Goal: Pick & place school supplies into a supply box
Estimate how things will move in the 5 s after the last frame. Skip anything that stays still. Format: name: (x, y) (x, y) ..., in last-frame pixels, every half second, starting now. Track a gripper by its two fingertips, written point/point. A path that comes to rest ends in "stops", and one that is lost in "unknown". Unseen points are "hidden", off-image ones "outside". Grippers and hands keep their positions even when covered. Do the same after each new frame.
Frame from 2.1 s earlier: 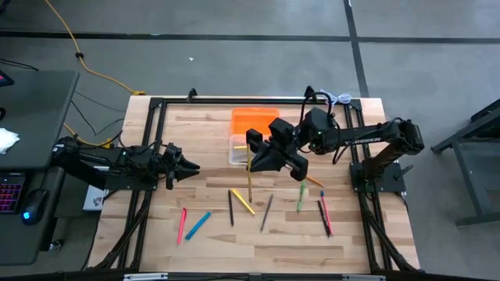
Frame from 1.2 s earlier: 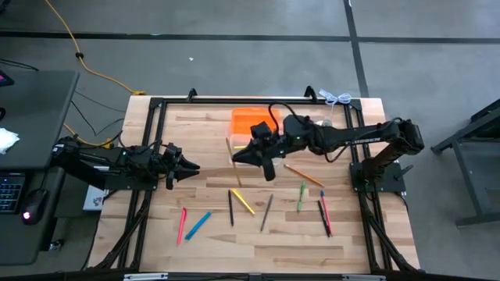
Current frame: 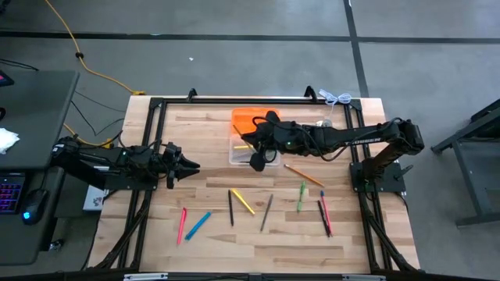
yellow pencil: (245, 140) (243, 141) (238, 147) (233, 153) (228, 160) (227, 165) (228, 168) (228, 167) (227, 165) (227, 163) (227, 158)
robot's left gripper: (200, 166)/(199, 172) (200, 160)/(199, 166) (198, 153)/(196, 159) (207, 153)/(206, 160) (219, 153)/(217, 161) (228, 155)/(227, 164) (228, 154)/(227, 162) (227, 158)/(227, 158) (227, 158)/(227, 158) (227, 157)/(227, 158) (227, 154)/(227, 154)
robot's right gripper: (241, 137)/(241, 137) (242, 137)/(242, 137) (234, 143)/(234, 143) (226, 152)/(226, 151) (226, 158)/(226, 158) (226, 163)/(226, 163) (226, 164)/(226, 164) (226, 164)/(226, 164) (226, 164)/(226, 164) (230, 164)/(230, 163) (245, 169)/(245, 166)

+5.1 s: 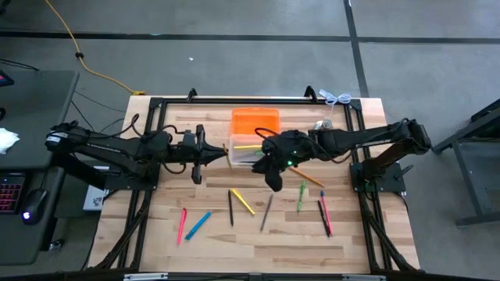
yellow pencil: (227, 157) (234, 148) (244, 139) (255, 139) (255, 144) (253, 147) (253, 145) (253, 145) (253, 147) stops
robot's left gripper: (228, 152)/(228, 153) (233, 145)/(233, 145) (248, 136)/(248, 137) (258, 137)/(258, 138) (262, 144)/(262, 144) (262, 145)/(262, 145) (262, 139)/(262, 139) (264, 140)/(264, 140) (264, 141)/(264, 141) (262, 143)/(262, 143) (261, 147)/(261, 148)
robot's right gripper: (251, 171)/(251, 168) (281, 181)/(282, 179) (306, 184)/(307, 182) (319, 191)/(320, 189) (323, 188)/(325, 186) (329, 176)/(331, 174) (327, 176)/(328, 175) (326, 170)/(327, 169) (328, 162)/(328, 161) (329, 157)/(330, 156) (329, 163)/(329, 163)

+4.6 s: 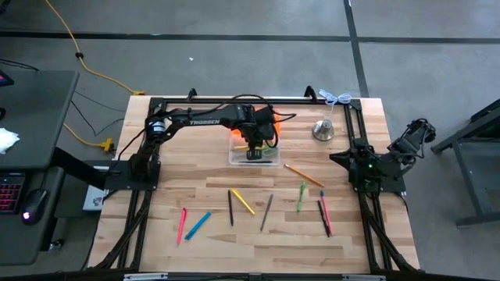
robot's left gripper: (261, 145)/(261, 145) (261, 147)/(261, 148) (261, 146)/(261, 147) (261, 145)/(261, 148) (262, 144)/(262, 147) (254, 125)/(254, 128) (237, 117)/(238, 121) (222, 111)/(223, 115) (204, 120)/(206, 123) (199, 134)/(200, 138) (196, 141)/(197, 144)
robot's right gripper: (329, 158)/(329, 157) (329, 165)/(329, 164) (322, 171)/(322, 170) (321, 171)/(321, 171) (321, 171)/(321, 171) (321, 164)/(321, 164) (321, 161)/(321, 160) (323, 159)/(323, 159) (320, 161)/(320, 161) (312, 163)/(312, 162) (301, 165)/(301, 164)

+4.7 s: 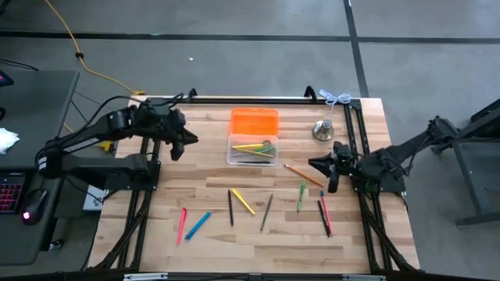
robot's left gripper: (197, 137)/(198, 141) (197, 144)/(198, 147) (198, 150)/(199, 153) (199, 155)/(200, 158) stops
robot's right gripper: (308, 162)/(308, 161) (295, 168)/(296, 167) (292, 173)/(293, 172) (295, 178)/(295, 177) (294, 175)/(296, 173) (293, 174)/(297, 169) (296, 179)/(299, 174) (296, 175)/(299, 169) stops

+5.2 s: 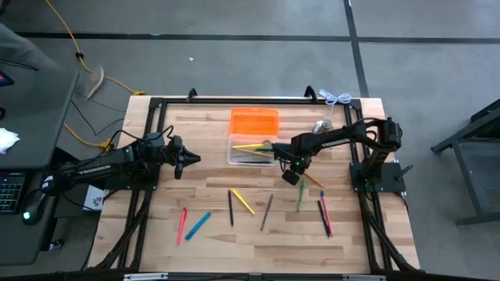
orange pencil: (305, 174) (305, 172) (305, 170) (285, 165) (265, 160) (265, 165) (262, 157) (259, 149) (256, 145) (254, 143) (251, 145)
robot's right gripper: (297, 171)/(298, 170) (298, 171)/(299, 171) (301, 168)/(301, 168) (293, 165)/(293, 165) (262, 155)/(262, 155) (263, 162)/(263, 162) (258, 150)/(258, 150) (256, 138)/(256, 138) (256, 136)/(256, 136) (246, 138)/(246, 138) (239, 139)/(239, 139)

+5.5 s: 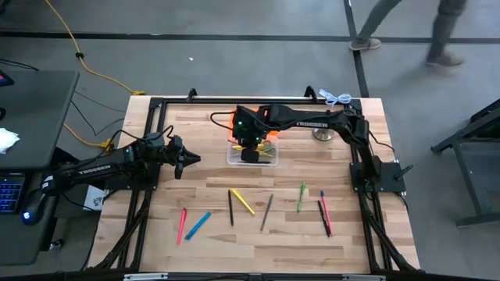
robot's right gripper: (242, 147)/(242, 147) (245, 148)/(246, 148) (247, 150)/(247, 149) (247, 151)/(247, 149) (242, 149)/(242, 147) (233, 169)/(234, 167) (247, 204)/(248, 203) (254, 201)/(255, 200) (261, 200)/(263, 200) (262, 203)/(264, 203) (260, 205)/(266, 205)

